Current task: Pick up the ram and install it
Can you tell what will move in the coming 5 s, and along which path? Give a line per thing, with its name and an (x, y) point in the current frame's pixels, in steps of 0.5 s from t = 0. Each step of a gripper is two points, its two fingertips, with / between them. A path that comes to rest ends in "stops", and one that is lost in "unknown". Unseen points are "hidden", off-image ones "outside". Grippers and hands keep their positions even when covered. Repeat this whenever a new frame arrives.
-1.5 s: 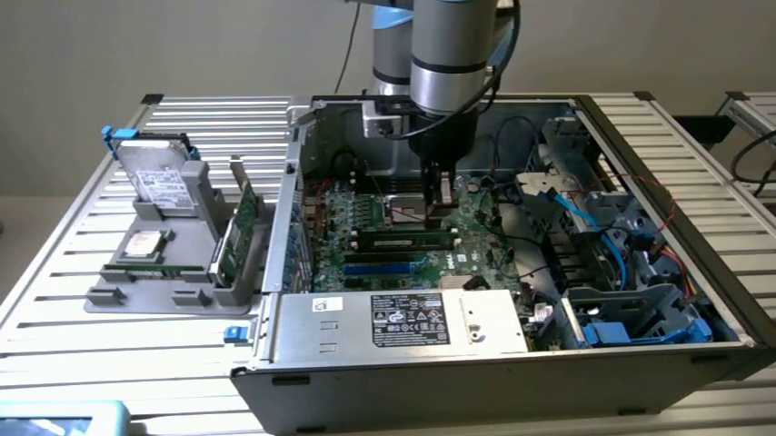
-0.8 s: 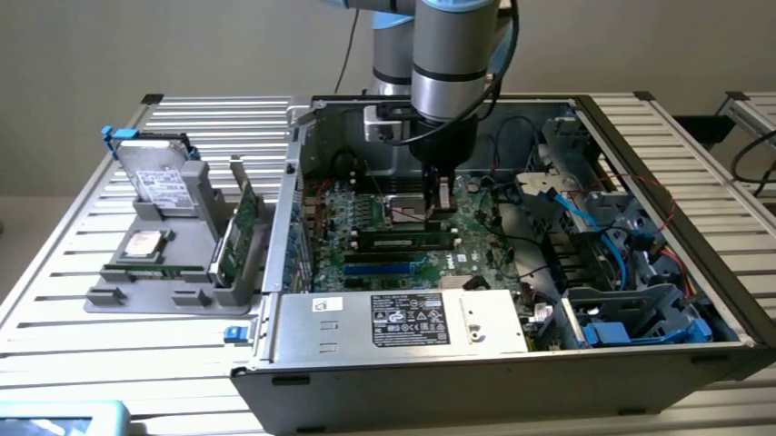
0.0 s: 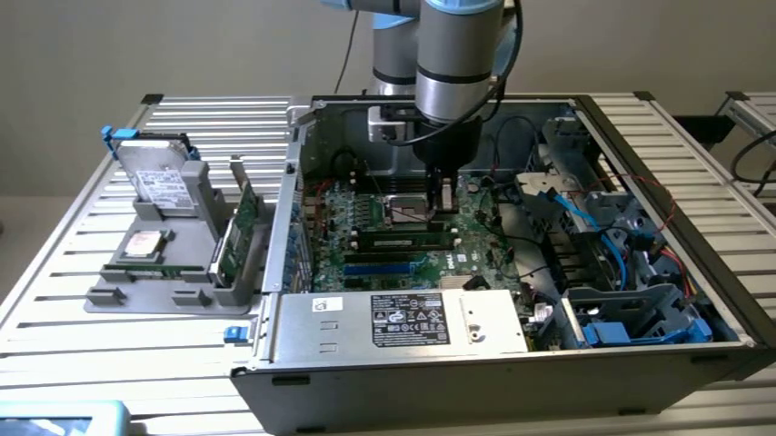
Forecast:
gripper: (434, 230)/(435, 230) (435, 231)/(435, 231) (435, 231)/(435, 232) (435, 233)/(435, 233) (434, 234)/(434, 235) (434, 235)/(434, 236) (434, 235)/(434, 235) (426, 229)/(426, 230) (409, 230)/(409, 230) (397, 230)/(397, 231) (390, 231)/(390, 231)

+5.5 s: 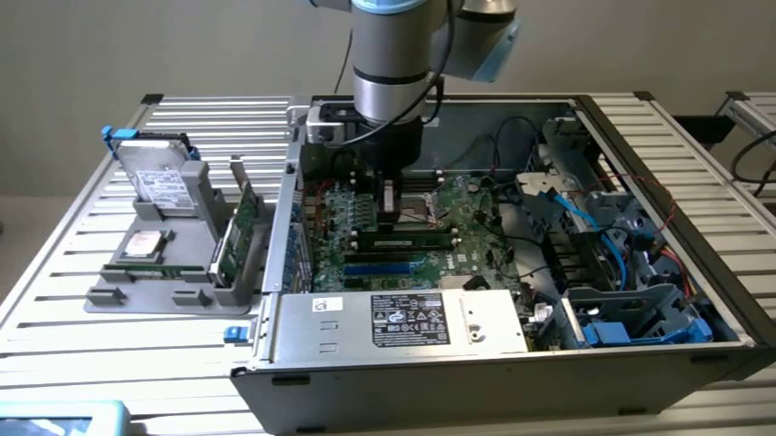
gripper: (385, 232)/(385, 232) (381, 233)/(381, 233) (380, 234)/(380, 235) (380, 234)/(380, 235) (379, 235)/(379, 235) (379, 235)/(379, 236) (379, 236)/(379, 237) (380, 235)/(380, 235) (389, 230)/(389, 230) (398, 229)/(398, 229) (405, 229)/(406, 229)

